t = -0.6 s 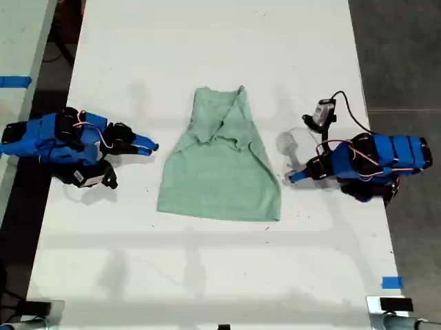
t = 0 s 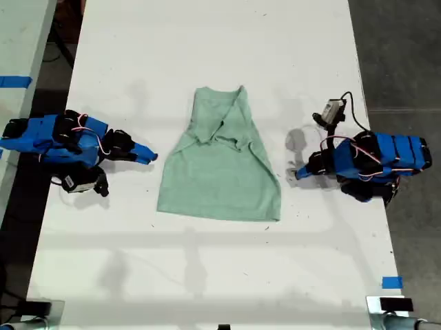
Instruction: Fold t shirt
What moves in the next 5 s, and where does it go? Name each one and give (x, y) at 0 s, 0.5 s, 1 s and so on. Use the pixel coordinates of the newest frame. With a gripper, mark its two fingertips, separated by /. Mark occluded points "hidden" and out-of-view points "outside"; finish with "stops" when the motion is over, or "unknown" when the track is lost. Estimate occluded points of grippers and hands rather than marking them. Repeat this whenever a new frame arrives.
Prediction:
green t-shirt: (220, 164) (220, 164) (220, 164) (220, 164) (220, 163) (220, 162) (212, 161) (209, 161) stops
robot's right gripper: (300, 176)/(300, 176) (299, 181)/(298, 181) (286, 209)/(271, 208) (283, 209)/(267, 208) (283, 206)/(281, 206) (275, 203)/(273, 203) (239, 204)/(238, 204) (224, 207)/(222, 208) (243, 194)/(219, 203) (290, 186)/(276, 187) (299, 182)/(290, 183)

